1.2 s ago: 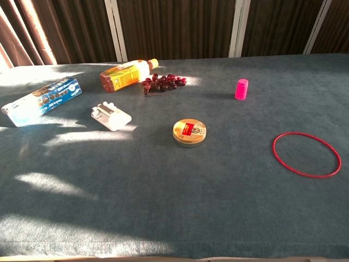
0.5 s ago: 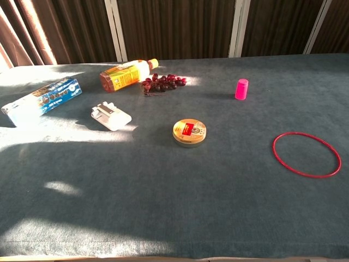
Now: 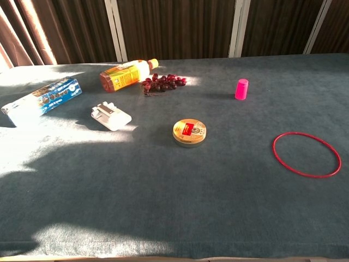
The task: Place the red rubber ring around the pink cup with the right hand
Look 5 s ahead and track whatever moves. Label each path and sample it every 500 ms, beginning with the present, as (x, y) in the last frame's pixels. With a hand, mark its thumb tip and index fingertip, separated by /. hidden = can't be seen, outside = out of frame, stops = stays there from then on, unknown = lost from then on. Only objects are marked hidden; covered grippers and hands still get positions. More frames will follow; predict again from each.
red rubber ring: (306, 154) (306, 154) (306, 154) (307, 154) (307, 154) (317, 142) (300, 116) (266, 87) (245, 83) (240, 88) (236, 95)
five-fingered robot hand: outside (340, 179)/(329, 160) (330, 178)/(324, 167) (327, 180)/(323, 171) (326, 177)/(326, 173) (328, 170)/(328, 166) (308, 142)/(309, 139) (269, 108)/(270, 105) (244, 101)/(246, 99) (238, 104)/(239, 102) (233, 111)/(234, 104)

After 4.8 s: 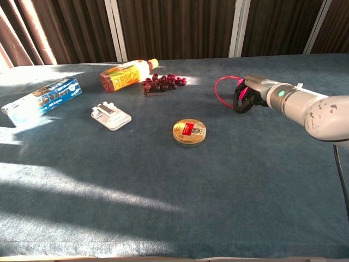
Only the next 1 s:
five-fingered robot hand: (234, 109)/(236, 107) (232, 115)/(231, 100) (253, 106)/(245, 83)

